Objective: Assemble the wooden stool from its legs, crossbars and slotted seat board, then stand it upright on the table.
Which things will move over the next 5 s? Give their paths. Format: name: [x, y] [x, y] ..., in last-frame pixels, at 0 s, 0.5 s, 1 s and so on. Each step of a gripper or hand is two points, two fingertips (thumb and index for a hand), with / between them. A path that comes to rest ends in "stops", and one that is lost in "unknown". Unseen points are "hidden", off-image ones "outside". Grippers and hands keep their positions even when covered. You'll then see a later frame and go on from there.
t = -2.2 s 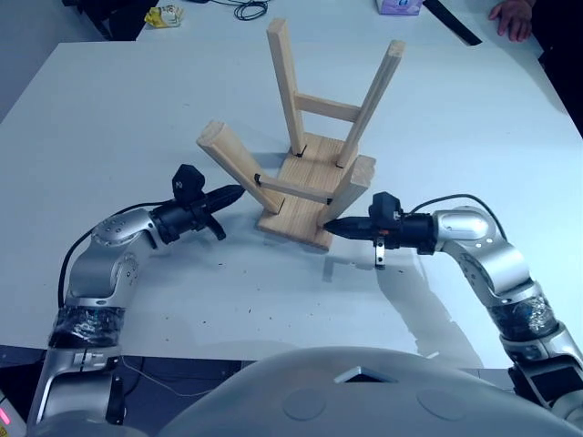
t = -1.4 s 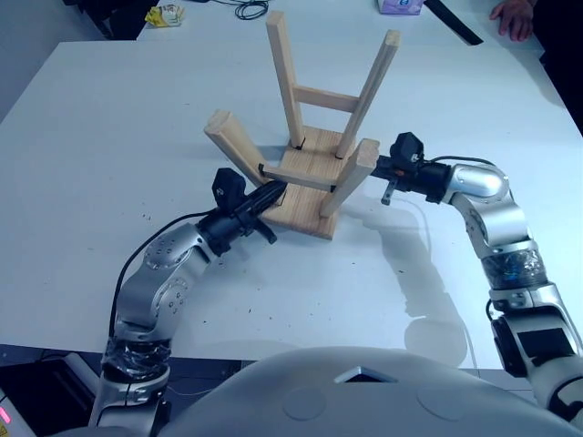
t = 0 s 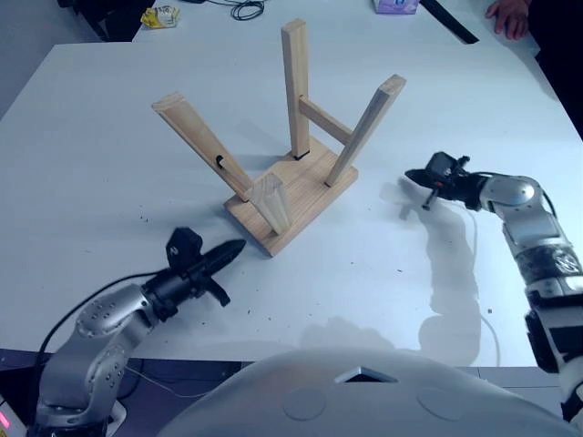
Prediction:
wooden stool: [287, 155] [293, 153] [308, 157] [315, 178] [323, 196] [331, 200] [332, 200] [332, 200] [332, 200] [331, 199] [324, 191]
left gripper: [244, 240]/[245, 243] [259, 235]/[261, 238] [250, 219]/[251, 222] [250, 230]/[251, 233] [244, 239]/[246, 242] [217, 243]/[219, 247] [251, 259]/[251, 261] [257, 261]/[258, 264] [257, 267]/[258, 269] [255, 265]/[256, 268] [248, 261]/[249, 264]
right gripper: [405, 172]/[405, 175] [360, 160]/[359, 163] [372, 184]/[372, 187] [380, 223]/[380, 226] [391, 254]/[391, 256] [411, 248]/[411, 250] [398, 251]/[398, 254] [399, 257]/[399, 259] [399, 256]/[399, 259] [397, 254]/[397, 257] [394, 253]/[394, 256]

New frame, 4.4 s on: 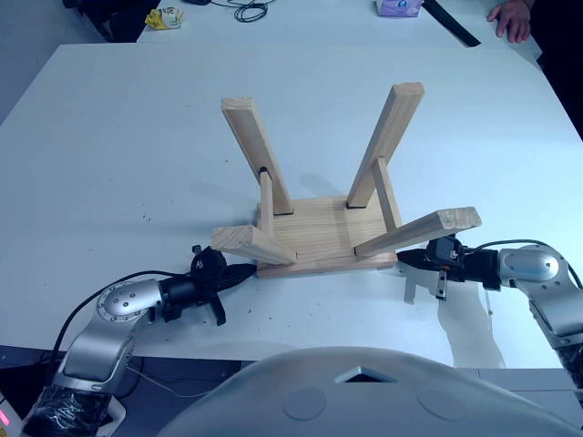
wooden stool: [332, 200] [326, 193] [326, 187] [333, 181] [332, 186] [331, 192] [332, 193] [332, 193] [334, 194] [334, 196] [338, 166]
left gripper: [256, 266]/[257, 269] [250, 262]/[251, 265] [246, 258]/[247, 262] [244, 241]/[244, 244] [238, 231]/[239, 235] [236, 243]/[239, 253] [242, 245]/[247, 262] [253, 232]/[258, 257] [263, 240]/[268, 261] [263, 247]/[267, 263] [253, 205]/[257, 218]
right gripper: [397, 254]/[397, 257] [394, 253]/[394, 256] [402, 253]/[402, 256] [419, 243]/[419, 246] [422, 239]/[422, 243] [417, 247]/[417, 258] [409, 248]/[406, 267] [397, 240]/[389, 267] [389, 244]/[382, 263] [388, 247]/[382, 262] [395, 214]/[389, 228]
human hand: [488, 20]/[499, 36] [489, 19]/[500, 35] [489, 19]/[499, 35] [488, 19]/[498, 35] [489, 19]/[499, 36] [488, 21]/[499, 37] [491, 14]/[496, 26] [498, 3]/[492, 8] outside outside outside

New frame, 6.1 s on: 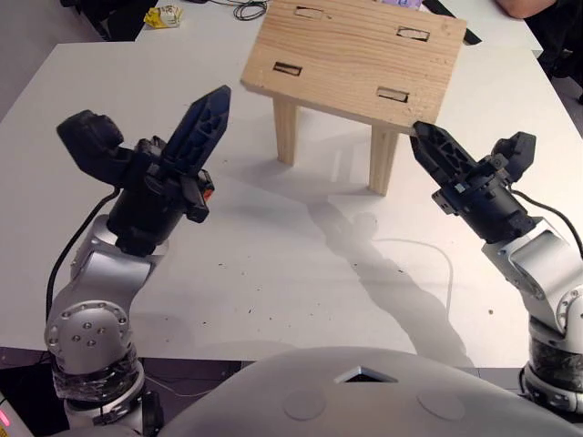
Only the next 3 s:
wooden stool: [350, 83] [364, 85] [360, 78] [362, 84] stops
left gripper: [225, 86]/[230, 91] [222, 82]/[227, 87] [244, 79]/[249, 83] [243, 91]/[247, 94] [238, 95]/[242, 98] [230, 109]/[233, 111] [183, 157]/[186, 159]
right gripper: [415, 123]/[411, 136] [425, 96]/[416, 116] [415, 80]/[408, 113] [418, 89]/[413, 122] [405, 113]/[403, 128] [403, 182]/[387, 196] [443, 168]/[438, 167]

